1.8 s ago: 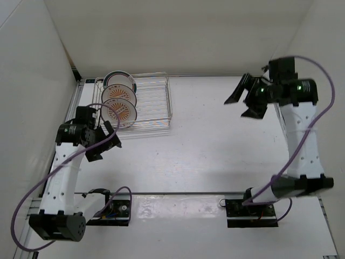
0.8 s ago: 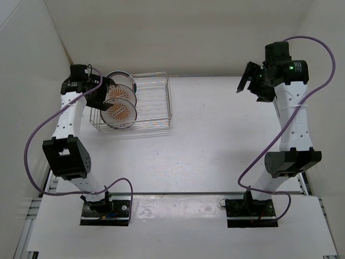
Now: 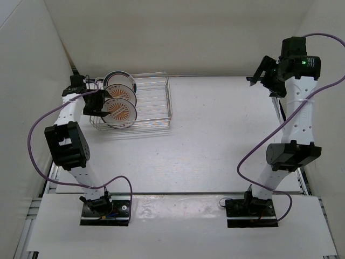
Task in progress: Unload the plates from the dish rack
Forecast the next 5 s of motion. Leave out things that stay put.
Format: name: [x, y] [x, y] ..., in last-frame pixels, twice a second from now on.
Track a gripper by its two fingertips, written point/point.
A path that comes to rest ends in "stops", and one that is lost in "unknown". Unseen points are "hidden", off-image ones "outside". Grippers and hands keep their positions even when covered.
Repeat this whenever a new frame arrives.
orange sunburst plate: [119, 113] [118, 111] [117, 104] [117, 103] [117, 107] [112, 97] [106, 102] [112, 125] hidden [106, 151] [103, 161]
orange sunburst plate: [119, 99] [119, 97] [119, 90] [119, 89] [118, 92] [116, 96] stops
green-rimmed white plate: [120, 85] [120, 84] [123, 77] [123, 76] [122, 79] [120, 82] stops
robot's left gripper: [110, 112]/[111, 98] [109, 104]/[109, 99] [107, 95]/[107, 92] [108, 96]/[107, 95] [105, 103]/[105, 102] [100, 91]/[100, 90] [94, 71]/[94, 70] [113, 120]/[113, 120] [153, 123]/[153, 123] [129, 137]/[130, 138] [109, 164]/[110, 164]
robot's right gripper: [252, 85]/[270, 94] [251, 85]/[268, 95] [249, 85]/[265, 96] [248, 87]/[264, 98] [246, 90]/[262, 100] [243, 92]/[259, 103] [240, 95]/[255, 106] [237, 95]/[251, 105] [230, 92]/[242, 104] stops

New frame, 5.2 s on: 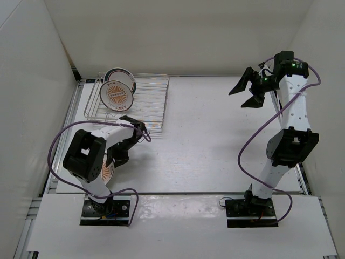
orange sunburst plate: [116, 96] [116, 96] [116, 96] [116, 96] [116, 96] [116, 96] [116, 96] [116, 96] [116, 96] [117, 94] [117, 76]
robot's left gripper: [105, 166]/[113, 167] [103, 155]/[117, 155] [100, 129]/[115, 117] [96, 100]/[98, 84] [98, 94]/[95, 79] [98, 79]/[99, 66] [116, 85]/[117, 73] [118, 91]/[118, 81] [118, 88]/[118, 83] [117, 85]/[117, 84] [114, 68]/[114, 67]
robot's right gripper: [229, 94]/[241, 106] [230, 93]/[241, 104] [231, 92]/[243, 104] [233, 92]/[244, 104] [235, 92]/[246, 104] [235, 93]/[246, 105] [236, 94]/[246, 107] [237, 94]/[248, 107] [238, 94]/[248, 107] [237, 94]/[248, 107] [235, 85]/[243, 98]

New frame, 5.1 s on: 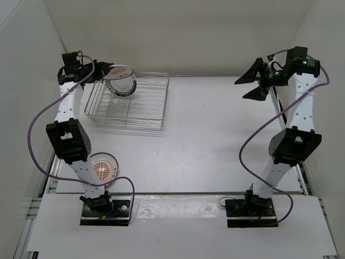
orange sunburst plate: [118, 72] [130, 68] [177, 83] [180, 79] [185, 81] [196, 84] [198, 90] [197, 91] [199, 94] [200, 100] [196, 108]
robot's left gripper: [113, 66]/[113, 65] [126, 60]/[126, 59] [172, 73]/[172, 72] [175, 72]/[175, 71] [174, 80]/[174, 79] [190, 75]/[190, 74] [192, 80]/[192, 79] [191, 81]/[191, 80] [192, 84]/[192, 83] [195, 84]/[195, 82] [185, 81]/[185, 59]
robot's right gripper: [234, 83]/[242, 96] [217, 72]/[222, 82] [197, 81]/[205, 86] [206, 86]/[213, 99] [209, 69]/[218, 78] [197, 88]/[208, 88] [204, 89]/[219, 86] [214, 132]/[229, 122] [198, 100]/[211, 86] [200, 89]/[200, 89] [200, 99]/[201, 99]

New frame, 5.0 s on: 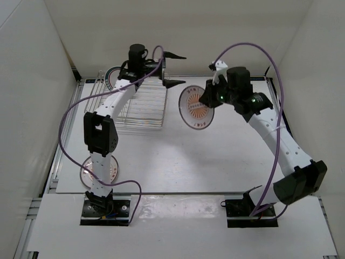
orange sunburst plate: [196, 107] [190, 141] [180, 150] [172, 149] stops
robot's left gripper: [185, 81]/[185, 59] [152, 87]/[155, 66] [118, 113]/[135, 103] [96, 122]/[117, 116] [94, 114]/[115, 109] [92, 116]/[111, 108] [86, 93]/[98, 80] [101, 71]/[113, 66] [102, 69]/[115, 68] [103, 73]/[115, 71] [106, 78]/[111, 76]
robot's right gripper: [200, 100]/[201, 99] [191, 132]/[192, 132] [184, 144]/[185, 145] [171, 143]/[176, 145] [172, 141]/[181, 143] [182, 140]/[192, 140] [195, 135]/[208, 134] [205, 130]/[218, 129] [205, 130]/[218, 132] [206, 128]/[218, 132] [209, 132]/[221, 136]

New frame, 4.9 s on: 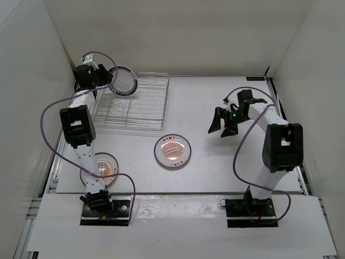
green-rimmed white plate: [122, 81] [124, 80] [121, 81] [120, 81] [121, 81] [121, 81] [125, 80] [125, 74] [120, 67] [117, 56] [137, 56]
robot's left gripper: [106, 77]/[113, 75] [107, 78]/[108, 78] [104, 73]/[110, 71] [96, 65]/[103, 64] [105, 74]/[111, 74] [107, 74]/[111, 74] [110, 76]/[111, 76] [110, 75]/[110, 75] [105, 72]/[105, 72] [100, 60]/[100, 60] [120, 63]/[120, 63]
robot's right gripper: [209, 132]/[221, 136] [210, 133]/[222, 137] [211, 133]/[223, 138] [211, 135]/[222, 140] [212, 131]/[223, 137] [213, 130]/[225, 136] [213, 132]/[225, 138] [212, 132]/[224, 139] [211, 129]/[224, 136] [210, 113]/[222, 119] [203, 106]/[212, 114]

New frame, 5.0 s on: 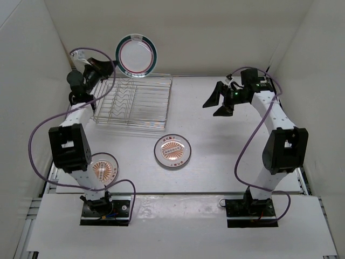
orange sunburst plate: [172, 151] [172, 151] [172, 151] [172, 151] [172, 151] [172, 151] [172, 151] [172, 151] [172, 151] [175, 152] [169, 158]
green-rimmed white plate: [136, 56] [173, 104] [181, 111] [186, 113] [204, 125] [209, 139] stops
robot's left gripper: [117, 61]/[117, 61] [151, 101]/[151, 101] [160, 109]/[160, 109] [161, 107]/[163, 106] [150, 133]/[159, 129] [146, 157]/[157, 154] [146, 163]/[157, 160] [151, 157]/[161, 152] [153, 154]/[160, 149] [158, 155]/[159, 155] [156, 160]/[156, 160]
robot's right gripper: [203, 106]/[213, 114] [200, 94]/[206, 104] [188, 99]/[192, 106] [190, 107]/[190, 108] [212, 125]/[212, 125] [217, 137]/[220, 141] [216, 137]/[226, 149] [220, 136]/[230, 149] stops

